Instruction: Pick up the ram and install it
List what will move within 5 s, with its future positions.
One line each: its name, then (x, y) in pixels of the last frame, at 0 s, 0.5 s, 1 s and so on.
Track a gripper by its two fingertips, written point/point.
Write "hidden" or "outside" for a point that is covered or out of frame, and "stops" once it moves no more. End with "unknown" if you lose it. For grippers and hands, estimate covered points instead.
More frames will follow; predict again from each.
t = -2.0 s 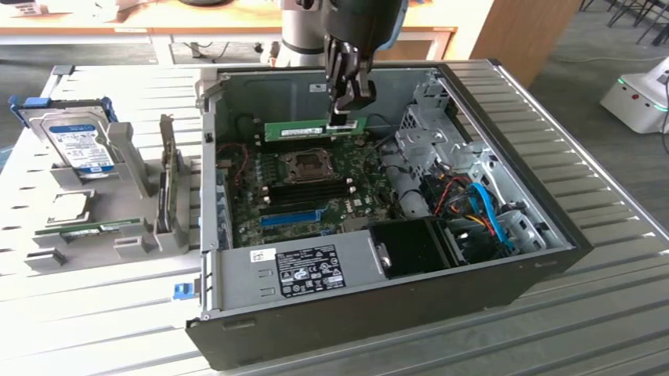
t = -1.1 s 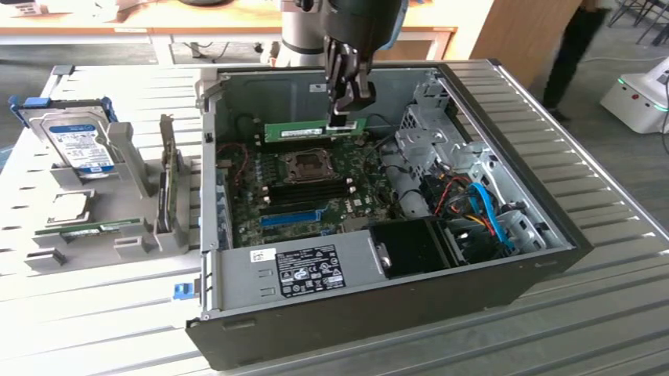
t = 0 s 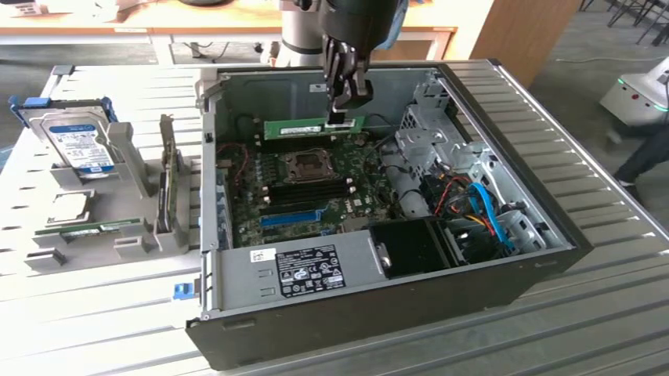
green RAM stick: (314, 127) (313, 126) (312, 125) (310, 123) (310, 124) (310, 124) (310, 125) (310, 126) (310, 132) (310, 137) (310, 141)
black robot gripper: (336, 123)/(334, 119) (335, 122)/(334, 118) (334, 120)/(333, 116) (332, 118)/(331, 114) (332, 119)/(331, 115) (332, 120)/(331, 115) (332, 120)/(331, 116) (332, 122)/(331, 118) (331, 127)/(330, 123) (331, 134)/(330, 130) (330, 138)/(329, 133)

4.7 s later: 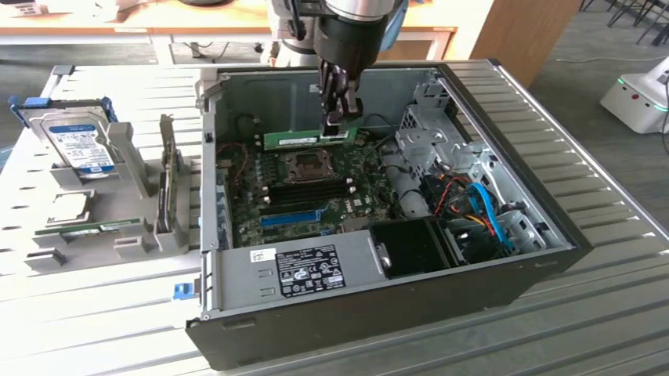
green RAM stick: (310, 139) (310, 142) (309, 145) (309, 148) (309, 151) (308, 154) (308, 157) (308, 160) (308, 163) stops
black robot gripper: (330, 136)/(329, 132) (330, 139)/(329, 135) (329, 142)/(328, 138) (329, 145)/(328, 141) (328, 148)/(327, 144) (328, 151)/(327, 147) (328, 154)/(327, 150) (328, 157)/(327, 153) (327, 160)/(326, 156) (327, 163)/(326, 158) (327, 166)/(326, 161)

